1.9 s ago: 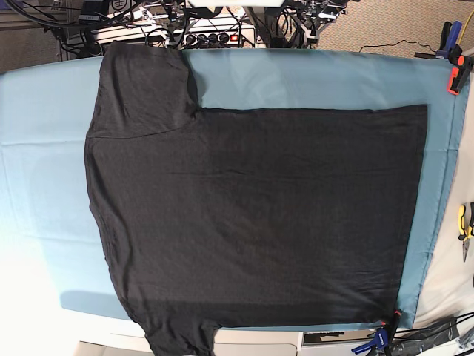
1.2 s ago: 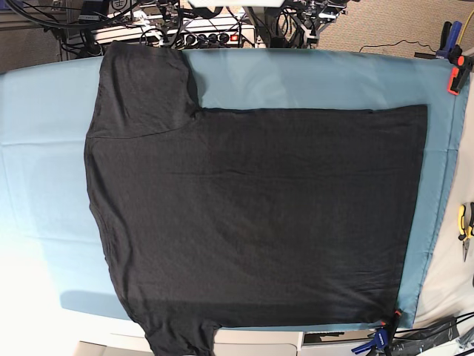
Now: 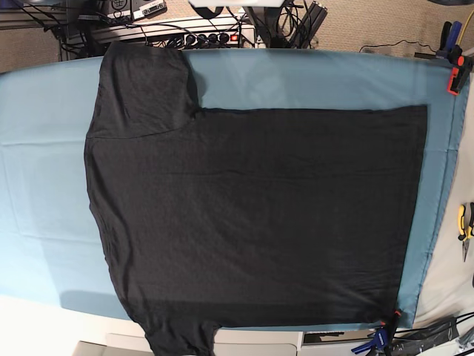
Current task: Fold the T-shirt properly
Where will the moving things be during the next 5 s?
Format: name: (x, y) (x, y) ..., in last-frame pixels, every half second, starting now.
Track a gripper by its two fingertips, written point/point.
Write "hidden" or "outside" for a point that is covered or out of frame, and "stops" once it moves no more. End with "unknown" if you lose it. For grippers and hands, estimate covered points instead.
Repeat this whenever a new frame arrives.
robot's left gripper: outside outside (395, 19)/(394, 19) (386, 40)/(385, 39) (393, 103)/(393, 102) (407, 131)/(406, 131) (414, 130)/(413, 129) (443, 163)/(442, 163) (441, 174)/(441, 174) (446, 160)/(446, 160) (444, 127)/(435, 129)
robot's right gripper: outside outside (42, 51)/(42, 51) (20, 94)/(19, 94) (18, 115)/(18, 115) (59, 91)/(59, 91) (95, 85)/(95, 85) (91, 102)/(91, 102) (87, 116)/(86, 116) (129, 79)/(129, 79) (141, 78)/(132, 78)

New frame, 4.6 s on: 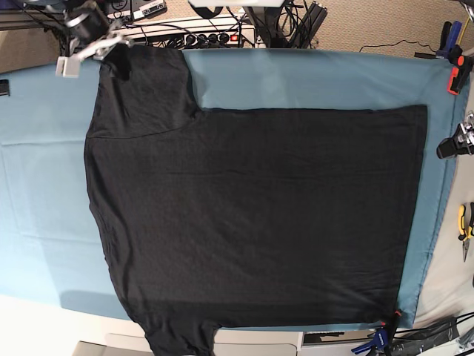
robot's left gripper: (445, 158)/(444, 158) (444, 128)/(435, 130) (444, 127)/(435, 130) (431, 119)/(423, 122) (430, 120)/(422, 122) (426, 123)/(417, 124) (424, 128)/(415, 127) stops
robot's right gripper: (135, 73)/(134, 73) (143, 80)/(133, 81) (92, 78)/(74, 73) (77, 69)/(60, 63) (83, 67)/(69, 60) (94, 70)/(82, 62) (119, 78)/(107, 72) (117, 78)/(106, 71) (134, 81)/(123, 77) (128, 77)/(127, 77) (129, 77)/(128, 77)

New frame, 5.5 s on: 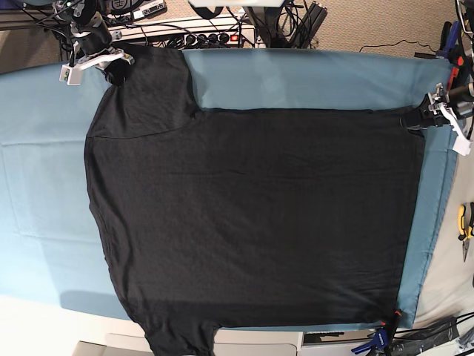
black T-shirt: (245, 205) (245, 205) (245, 205) (245, 205) (247, 205) (247, 201) (250, 182) (249, 164) (247, 159) (249, 155) (250, 155)
robot's left gripper: (417, 127)/(408, 128) (421, 127)/(411, 129) (424, 126)/(414, 128) (423, 125)/(422, 125) (424, 123)/(423, 123) (425, 118)/(424, 118) (453, 92)/(452, 92) (446, 65)/(446, 65) (431, 42)/(430, 42) (454, 54)/(454, 54) (455, 60)/(454, 60)
robot's right gripper: (129, 77)/(128, 77) (129, 77)/(128, 77) (129, 77)/(128, 77) (129, 77)/(128, 77) (134, 76)/(133, 76) (112, 62)/(111, 62) (98, 37)/(97, 37) (87, 16)/(86, 16) (90, 8)/(90, 8) outside (94, 10)/(93, 9)

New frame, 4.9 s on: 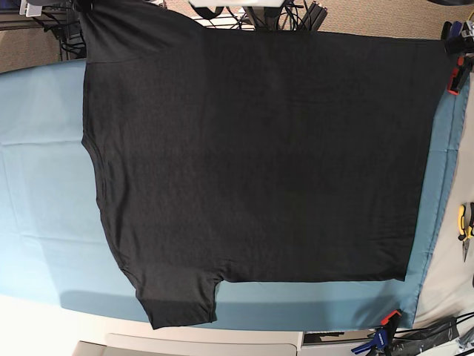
black T-shirt: (250, 154) (250, 161) (250, 180) (250, 191) (250, 196) stops
robot's left gripper: (455, 57)/(454, 57) (456, 83)/(455, 83) (464, 109)/(463, 109) (461, 132)/(460, 132) (430, 143)/(429, 143) (434, 144)/(433, 144) (440, 154)/(439, 154) (441, 158)/(440, 158) (442, 161)/(441, 160) (450, 166)/(434, 163) (460, 183)/(444, 179)
robot's right gripper: (94, 5)/(93, 5) (90, 41)/(89, 40) (103, 99)/(102, 99) (90, 149)/(89, 149) (107, 160)/(106, 160) (119, 171)/(118, 171) (113, 169)/(112, 169) (113, 169)/(112, 169) (113, 169)/(112, 169) (115, 175)/(105, 173) (69, 176)/(59, 172)

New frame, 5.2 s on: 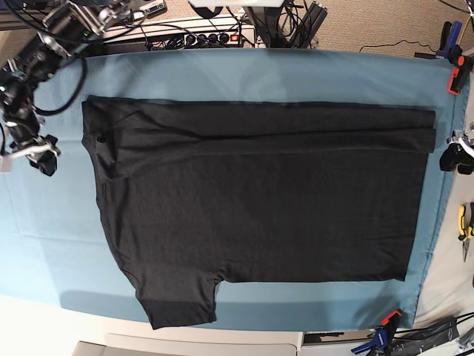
black T-shirt: (250, 196) (250, 196) (250, 196) (250, 196) (250, 196) (250, 196) (251, 196) (244, 173) (243, 161) stops
robot's left gripper: (463, 173)/(447, 170) (455, 137)/(439, 135) (440, 122)/(425, 123) (439, 123)/(424, 123) (439, 123)/(423, 123) (431, 122)/(430, 122) (431, 121)/(430, 121) (433, 99)/(431, 99) (442, 84)/(441, 84) (442, 84)/(440, 84) (449, 88)/(435, 89)
robot's right gripper: (58, 167)/(48, 162) (82, 100)/(71, 95) (91, 104)/(80, 99) (107, 116)/(95, 111) (103, 110)/(101, 110) (103, 110)/(101, 110) (106, 104)/(105, 103) (73, 75)/(71, 75) (67, 68)/(65, 68) (68, 65)/(66, 65) (54, 76)/(40, 72)

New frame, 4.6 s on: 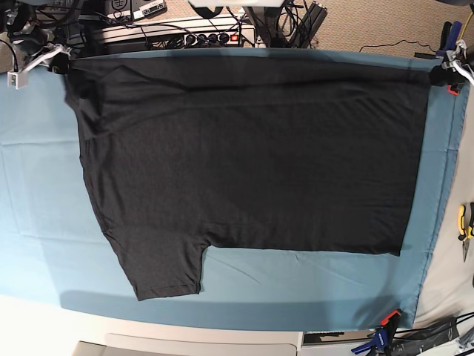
robot's left gripper: (446, 84)/(437, 85) (456, 94)/(442, 94) outside outside outside (417, 265)/(404, 269) (407, 243)/(392, 248) (423, 222)/(411, 228) (410, 227)/(399, 234) (407, 231)/(401, 235) (402, 232)/(396, 236)
robot's right gripper: (70, 65)/(63, 63) (39, 85)/(24, 80) (25, 141)/(5, 139) (61, 202)/(43, 200) (95, 317)/(79, 312) (130, 282)/(114, 278) (129, 279)/(112, 275) (134, 256)/(118, 253) stops

